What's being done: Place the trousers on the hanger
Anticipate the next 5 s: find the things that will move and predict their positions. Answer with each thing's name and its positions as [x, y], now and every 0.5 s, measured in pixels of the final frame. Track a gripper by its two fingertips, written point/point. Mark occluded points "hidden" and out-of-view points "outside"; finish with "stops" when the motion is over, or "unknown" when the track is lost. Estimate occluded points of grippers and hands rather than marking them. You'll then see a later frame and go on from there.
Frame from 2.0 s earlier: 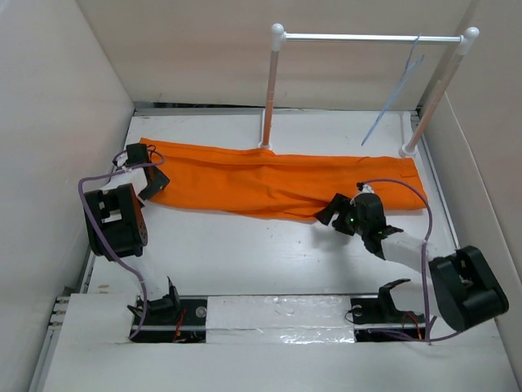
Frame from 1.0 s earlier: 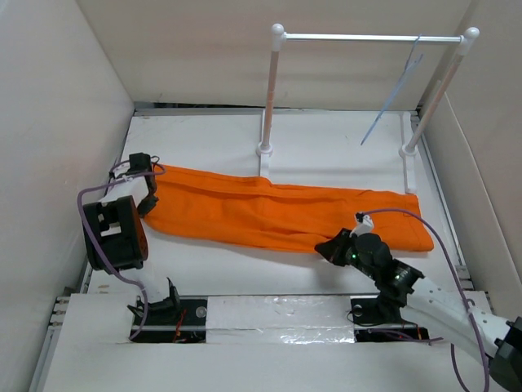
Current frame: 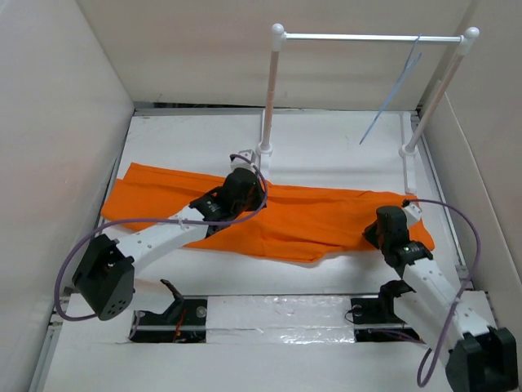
orange trousers: [265, 215] [265, 215] [265, 215] [263, 214] [262, 213] [262, 213] [261, 213] [244, 214] [233, 211] [232, 204] [238, 208]
robot's left gripper: [264, 195]/[266, 195] [255, 212]/[259, 212] [267, 215]/[273, 215] [266, 211]/[272, 211] [261, 207]/[267, 207] [258, 210]/[264, 210] [253, 209]/[260, 209] [246, 232]/[248, 232] [246, 245]/[248, 245] [269, 249]/[271, 249] [320, 248]/[323, 248]
robot's right gripper: [367, 229]/[369, 231] [347, 201]/[350, 203] [369, 194]/[372, 196] [351, 184]/[353, 185] [380, 186]/[392, 195] [421, 231]/[430, 254] [417, 234]/[417, 234] [361, 199]/[361, 199] [304, 192]/[304, 192] [341, 137]/[341, 137] [357, 125]/[357, 125]

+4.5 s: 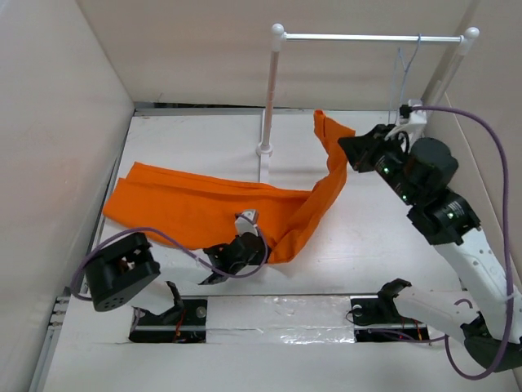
orange trousers: [232, 204] [238, 208] [243, 211] [243, 216] [240, 220] [238, 224] stops
light blue wire hanger: [404, 90] [402, 89] [399, 89] [398, 88] [399, 87] [400, 86] [400, 85] [398, 84] [397, 83] [405, 87] [409, 71]
robot's left gripper: [269, 249]/[271, 249] [320, 248]/[323, 248] [274, 202]/[285, 202] [153, 171]/[159, 167] [174, 190]/[184, 185] [243, 223]/[245, 223] [270, 204]/[272, 205] [269, 208]/[271, 209] [270, 208]/[272, 209] stops
robot's right gripper: [341, 137]/[341, 137] [357, 125]/[357, 125] [284, 124]/[284, 124] [178, 165]/[180, 163] [211, 220]/[216, 216] [309, 192]/[309, 192] [412, 102]/[444, 109] [415, 101]/[438, 105] [409, 103]/[425, 103] [410, 106]/[410, 106] [416, 91]/[416, 91]

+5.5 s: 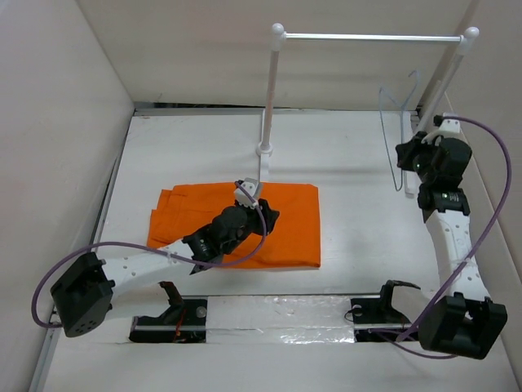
orange trousers: [237, 225] [237, 225] [237, 225] [237, 225] [237, 225] [237, 225] [237, 225] [237, 225] [240, 225] [247, 225] [277, 225]
light blue wire hanger: [396, 130] [358, 192] [355, 203] [355, 202] [353, 211] [338, 235] [322, 234] [318, 231] [315, 230] [309, 227] [285, 230]
robot's left gripper: [270, 208]/[278, 211] [318, 188]/[329, 192] [351, 186]/[362, 190] [365, 177]/[371, 179] [345, 185]/[348, 186] [331, 217]/[334, 218] [304, 215]/[307, 215] [304, 212]/[307, 212] [304, 212]/[307, 212] [295, 206]/[298, 206] [271, 210]/[274, 210]
robot's right gripper: [398, 144]/[398, 144] [363, 212]/[363, 212] [358, 218]/[358, 218] [358, 218]/[358, 218] [347, 218]/[366, 221] [347, 219]/[347, 219] [321, 236]/[324, 235] [311, 236]/[320, 235] [311, 234]/[316, 234] [324, 226]/[324, 226] [357, 216]/[357, 216]

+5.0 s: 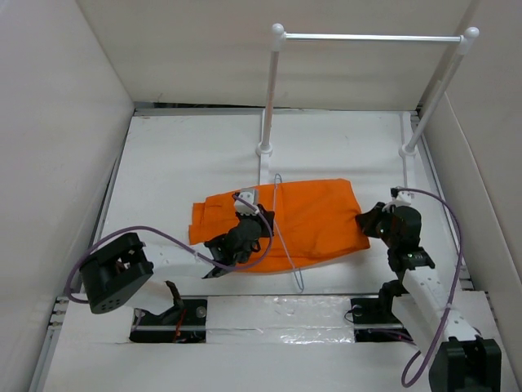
orange trousers: [279, 225] [282, 225] [282, 225] [284, 225] [285, 224] [285, 224] [285, 219] [286, 214] [291, 203] [319, 168] [363, 139]
light blue wire hanger: [283, 230] [281, 230] [284, 228] [286, 225] [289, 220] [290, 216] [290, 210] [293, 202] [309, 185] [341, 138] [372, 104]
robot's left gripper: [270, 211]/[273, 211] [270, 209]/[273, 209] [280, 205]/[283, 207] [285, 202]/[287, 203] [289, 189]/[292, 190] [289, 189]/[292, 190] [289, 183]/[292, 184] [298, 158]/[318, 166] [263, 145]/[286, 152] [243, 187]/[263, 190] [229, 214]/[246, 215]
robot's right gripper: [358, 215]/[358, 215] [359, 215]/[359, 215] [358, 217]/[358, 217] [353, 202]/[362, 202] [298, 227]/[305, 219] [283, 225]/[287, 223] [281, 219]/[281, 219] [289, 210]/[289, 210] [307, 183]/[307, 183] [340, 134]/[340, 134] [372, 98]/[372, 98]

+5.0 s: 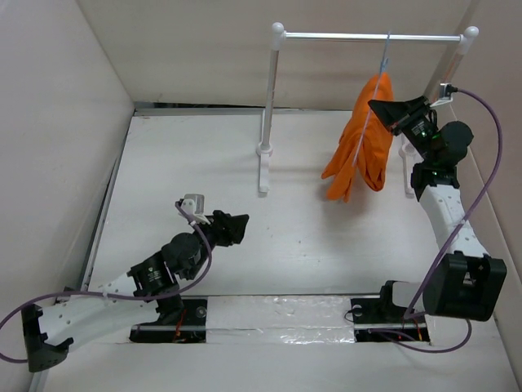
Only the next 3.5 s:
orange trousers: [363, 139] [363, 135] [365, 133] [365, 133] [365, 132] [369, 133] [373, 133] [375, 134]
light blue wire hanger: [371, 105] [378, 97] [384, 93] [386, 95] [386, 97] [391, 95] [396, 93] [400, 92]
robot's right gripper: [371, 99]/[371, 99] [383, 90]/[383, 90] [386, 90]/[386, 90] [386, 94]/[386, 94] [387, 94]/[387, 94] [397, 92]/[397, 92] [399, 89]/[399, 89] [401, 91]/[401, 96]

